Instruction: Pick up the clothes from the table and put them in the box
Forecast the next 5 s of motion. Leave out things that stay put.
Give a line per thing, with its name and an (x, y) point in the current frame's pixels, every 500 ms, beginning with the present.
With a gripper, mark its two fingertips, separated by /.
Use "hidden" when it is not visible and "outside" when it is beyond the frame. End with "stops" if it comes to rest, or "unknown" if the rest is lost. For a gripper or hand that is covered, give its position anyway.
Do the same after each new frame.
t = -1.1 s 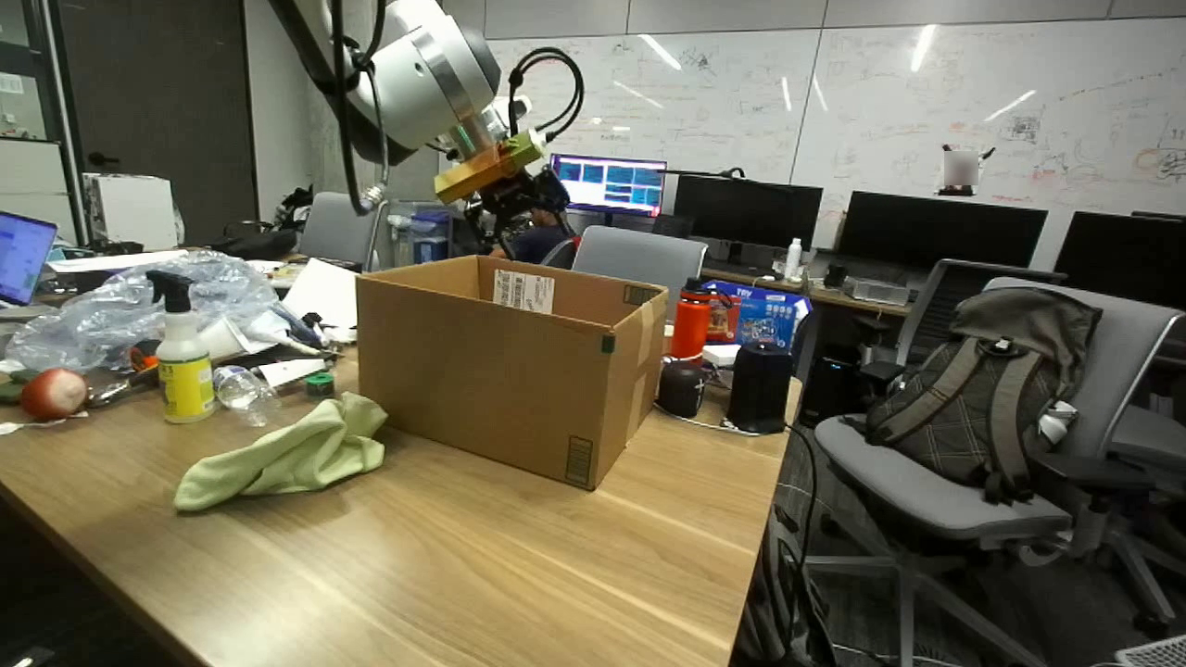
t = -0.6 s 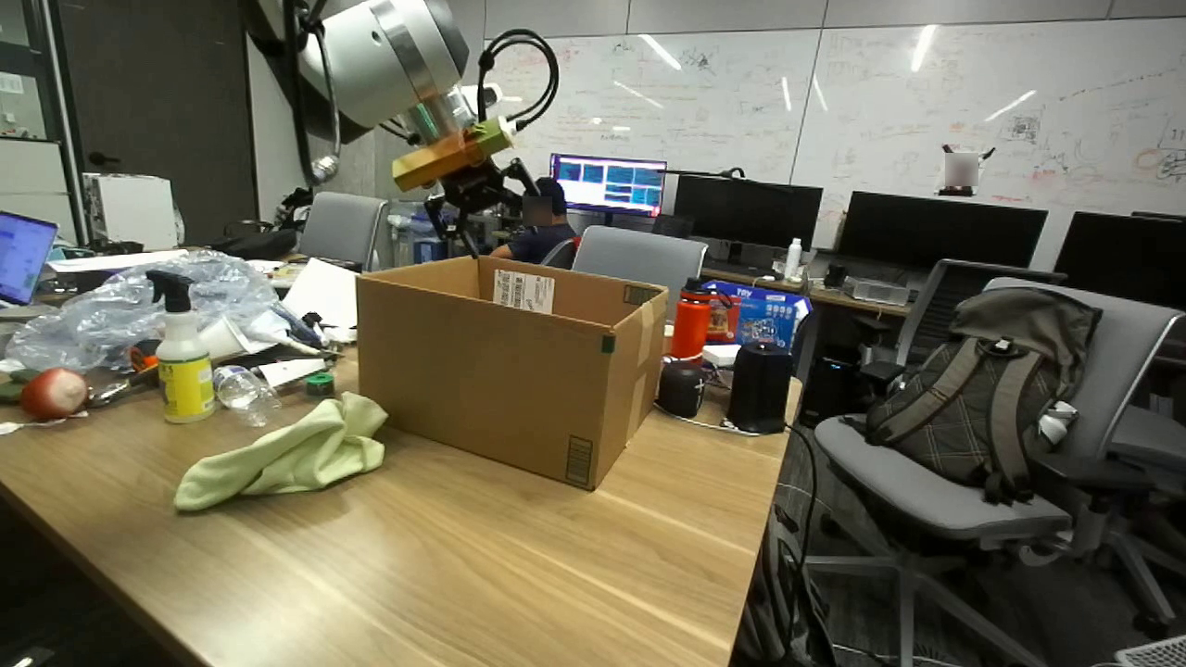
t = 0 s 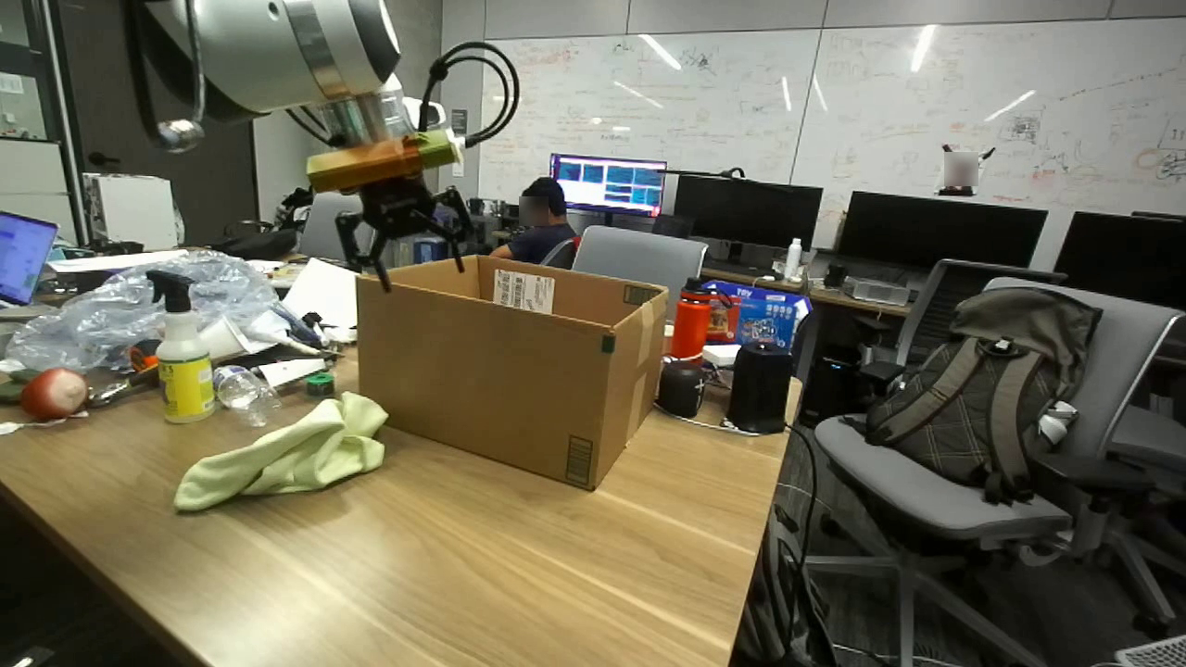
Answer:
gripper: (457, 272)/(390, 291) (373, 332)/(292, 347) (305, 357)/(216, 374) (294, 382)/(208, 400) (328, 396)/(254, 414) (333, 397)/(263, 412) (307, 407)/(234, 423) (305, 440)/(232, 459) (313, 464)/(240, 484) (317, 471)/(245, 490) (313, 479)/(273, 490)

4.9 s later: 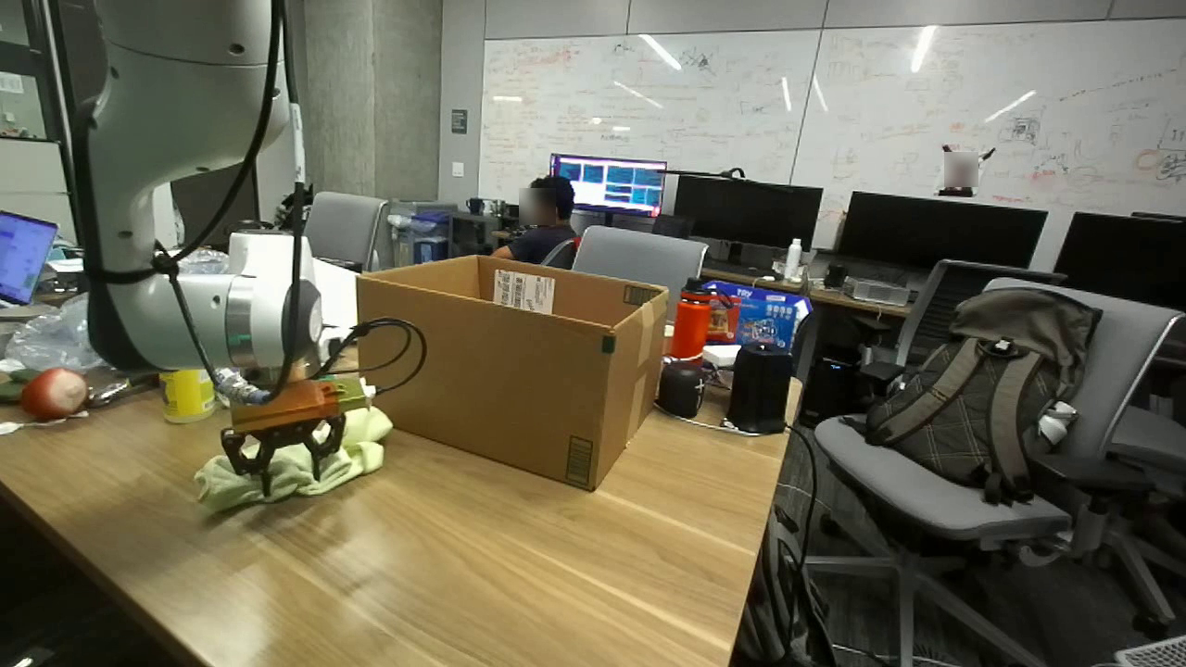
light green cloth: (298, 459) (329, 437) (359, 414) (389, 344) (411, 268) hidden hidden hidden hidden hidden hidden
gripper: (313, 478)/(268, 491) (319, 472)/(311, 474) (354, 414)/(346, 416) (396, 314)/(389, 316) (422, 233)/(415, 235) (449, 178)/(442, 180) (505, 181)/(498, 184) (535, 189)/(504, 202) (535, 195)/(482, 212) (527, 202)/(463, 214) (519, 198)/(435, 202)

